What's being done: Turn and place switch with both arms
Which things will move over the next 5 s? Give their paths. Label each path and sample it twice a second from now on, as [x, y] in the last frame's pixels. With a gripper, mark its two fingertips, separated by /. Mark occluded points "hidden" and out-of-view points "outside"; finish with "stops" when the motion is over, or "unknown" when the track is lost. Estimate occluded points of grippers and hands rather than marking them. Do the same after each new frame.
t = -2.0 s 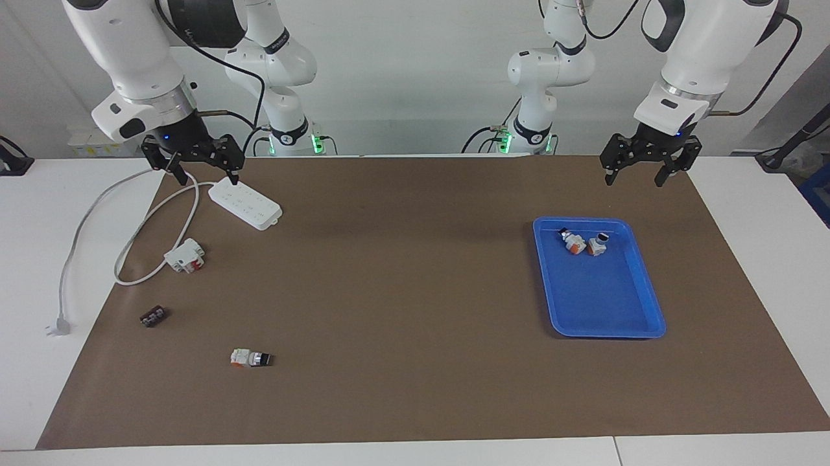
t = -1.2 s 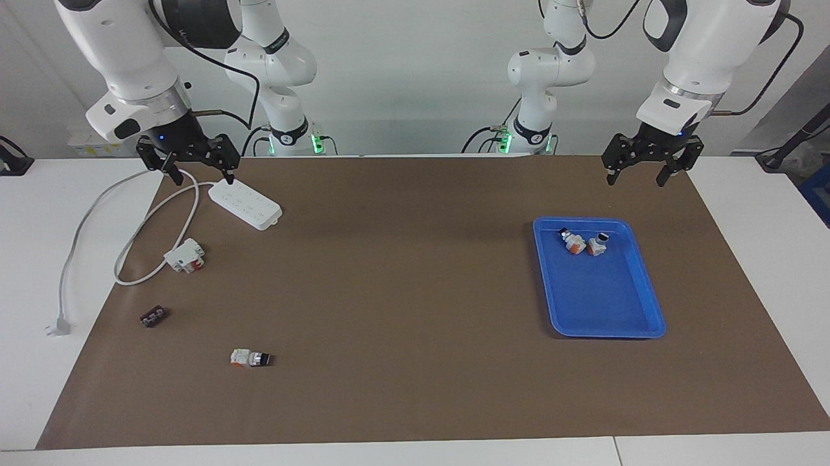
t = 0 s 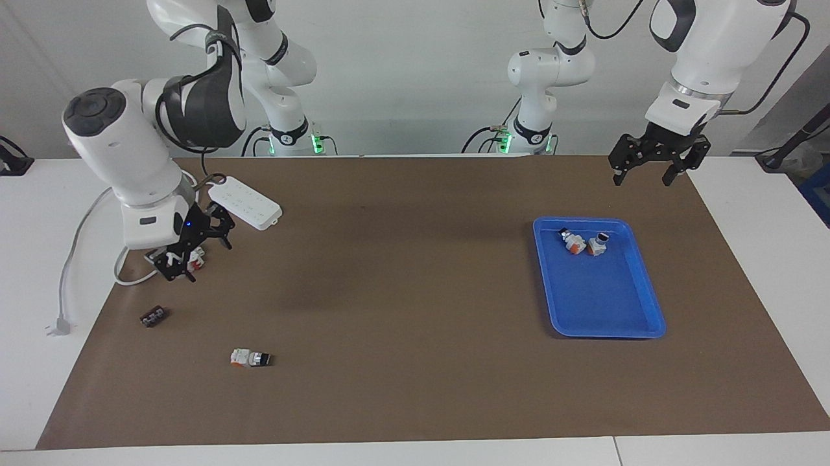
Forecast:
white and orange switch with black knob: [250, 359] [250, 359] [250, 359] [250, 359] [251, 355] [256, 350] [280, 279] [329, 222] [361, 193] [391, 187] [409, 185]
robot's left gripper: [619, 182]/[665, 181] [620, 182]/[666, 181] [620, 182]/[666, 181] [618, 180]/[664, 180] [619, 180]/[663, 178] [618, 180]/[663, 178] [622, 180]/[666, 178] [622, 180]/[666, 178] [617, 180]/[661, 178] [586, 177]/[628, 180] [523, 166]/[556, 179]
robot's right gripper: [192, 278]/[226, 249] [210, 330]/[231, 293] [221, 366]/[237, 326] [237, 378]/[248, 338] [244, 372]/[250, 342] [254, 362]/[257, 348] [275, 294]/[278, 279] [328, 234]/[327, 221] [357, 204]/[355, 192] [396, 204]/[395, 192] [410, 200]/[411, 187]

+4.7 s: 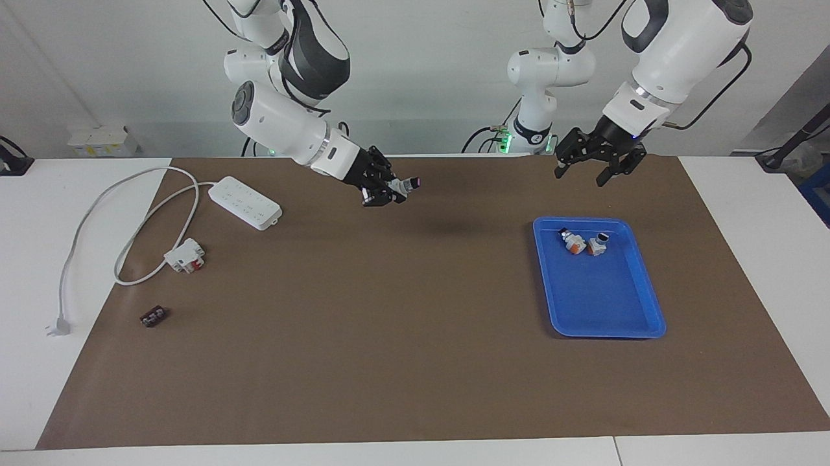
robot's left gripper: [558, 175]/[597, 182] [494, 156]/[522, 173] [438, 151]/[455, 167] [433, 170]/[446, 183] [428, 180]/[440, 191] [421, 177]/[429, 186] [424, 180]/[428, 185] [424, 181]/[427, 184] [423, 180]/[426, 182] [423, 177]/[425, 178] [423, 176]/[425, 175]

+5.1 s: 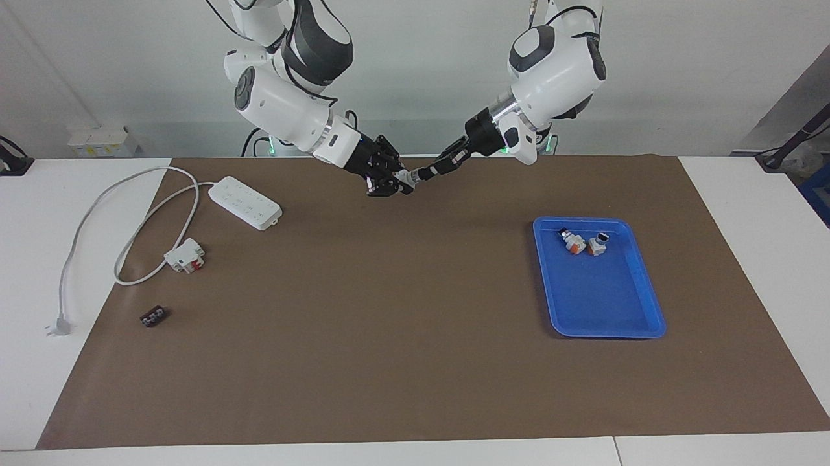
white and orange switch with black knob: [411, 176] [411, 175] [413, 175] [429, 185] [478, 202] [540, 217] [570, 229] [556, 232] stops
robot's left gripper: [424, 176]/[425, 174] [425, 175]/[425, 173] [426, 175]/[428, 173] [436, 177]/[438, 175] [487, 198]/[490, 197] [553, 213]/[556, 212] [580, 225]/[584, 225] [573, 227]/[596, 227] [595, 200]/[625, 201] [609, 162]/[642, 162] [612, 178]/[649, 178]
robot's right gripper: [410, 192]/[411, 180] [411, 191]/[411, 179] [413, 190]/[413, 178] [402, 206]/[404, 172] [369, 221]/[375, 188] [316, 231]/[339, 199] [268, 233]/[310, 211] [213, 220]/[265, 212] [197, 187]/[247, 186] [190, 184]/[238, 186] [185, 185]/[232, 187]

